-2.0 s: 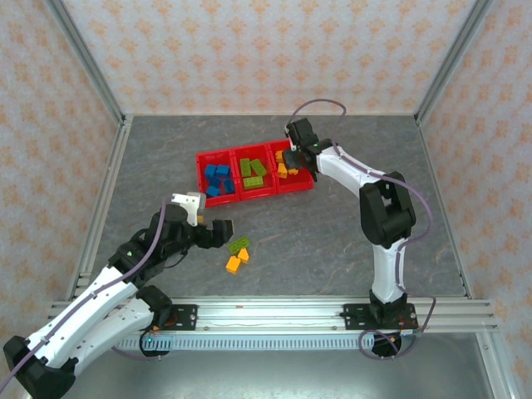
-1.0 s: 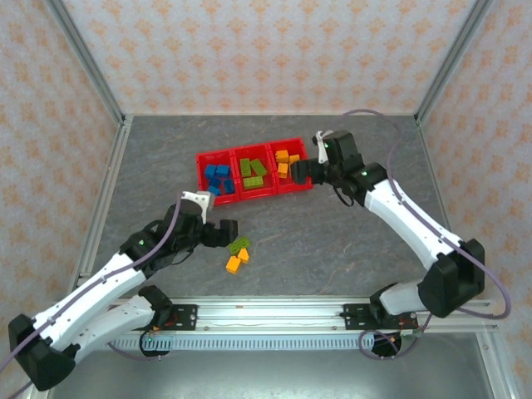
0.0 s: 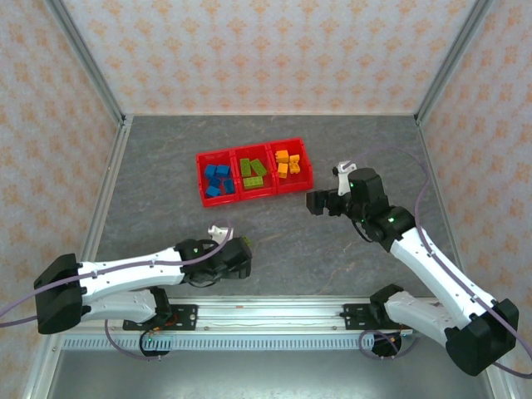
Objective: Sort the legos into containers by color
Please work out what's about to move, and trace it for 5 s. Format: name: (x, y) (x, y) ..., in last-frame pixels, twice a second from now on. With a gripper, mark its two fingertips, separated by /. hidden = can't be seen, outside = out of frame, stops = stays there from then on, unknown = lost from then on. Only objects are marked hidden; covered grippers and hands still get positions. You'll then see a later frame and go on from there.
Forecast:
orange rectangular lego brick: hidden hidden hidden hidden hidden (245, 224) hidden hidden (287, 157) stops
robot's left gripper: (215, 262)/(244, 263) (221, 265)/(245, 268) (220, 263)/(242, 265) (227, 263)/(245, 265) (237, 263)/(246, 265) (243, 225)/(253, 226) (257, 146)/(267, 146) (288, 139)/(297, 140) (279, 143)/(289, 144) (273, 141)/(297, 143) (242, 147)/(274, 148)
robot's right gripper: (311, 195)/(339, 189) (310, 195)/(338, 190) (309, 196)/(337, 191) (310, 196)/(338, 191) (311, 195)/(340, 190) (318, 189)/(349, 186) (338, 176)/(371, 177) (346, 185)/(378, 188) (349, 192)/(380, 195) (351, 193)/(382, 198) (352, 195)/(383, 198)

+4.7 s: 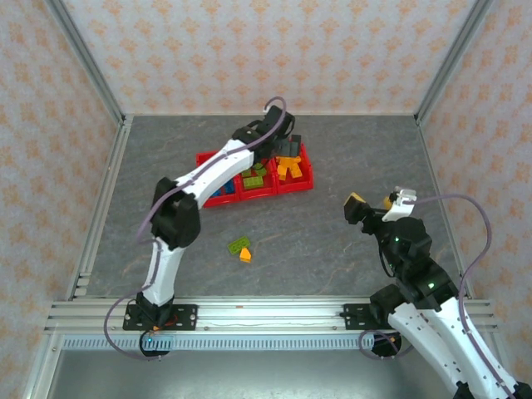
robot's left gripper: (262, 141)/(291, 143) (244, 185)/(276, 189) (230, 236)/(261, 234) (230, 257)/(259, 250) (233, 262)/(258, 256) (233, 261)/(251, 258) (241, 256)/(252, 256) (253, 247)/(262, 246) (261, 204)/(270, 203) (280, 167)/(289, 168) (282, 169)/(291, 169)

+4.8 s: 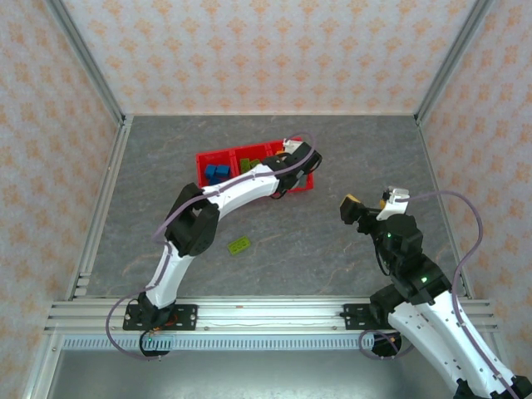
long green lego brick: (239, 245) (239, 245) (239, 245) (239, 245) (239, 245) (239, 245) (239, 245) hidden hidden (237, 258) (247, 228)
robot's left gripper: (284, 171)/(292, 172) (281, 163)/(297, 164) (277, 156)/(300, 158) (262, 173)/(294, 178) (234, 215)/(262, 222) (226, 233)/(252, 241) (227, 239)/(250, 245) (233, 242)/(250, 246) (235, 244)/(248, 246) (238, 244)/(246, 245) (242, 216)/(251, 216)

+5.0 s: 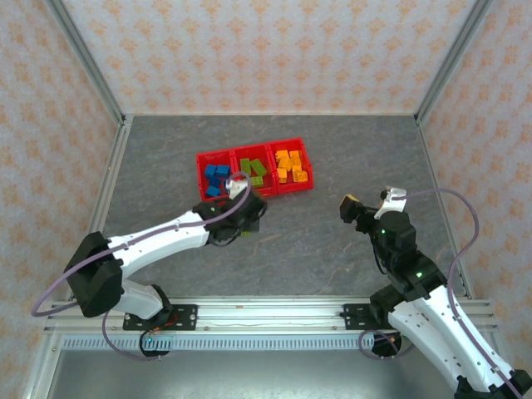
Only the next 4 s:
long green lego brick: (247, 228) hidden (263, 162) (257, 170) stops
robot's left gripper: (242, 214)/(251, 214) (245, 149)/(253, 148) (255, 142)/(262, 141) (244, 155)/(259, 153) (220, 146)/(250, 142) (168, 197)/(196, 191) (144, 201)/(172, 190) (129, 205)/(158, 190) (141, 189)/(170, 179)
robot's right gripper: (349, 197)/(380, 202) (350, 196)/(380, 202) (350, 196)/(381, 202) (350, 196)/(381, 202) (351, 196)/(382, 202) (358, 182)/(390, 189) (366, 184)/(394, 195) (363, 182)/(391, 190) (362, 182)/(391, 190)

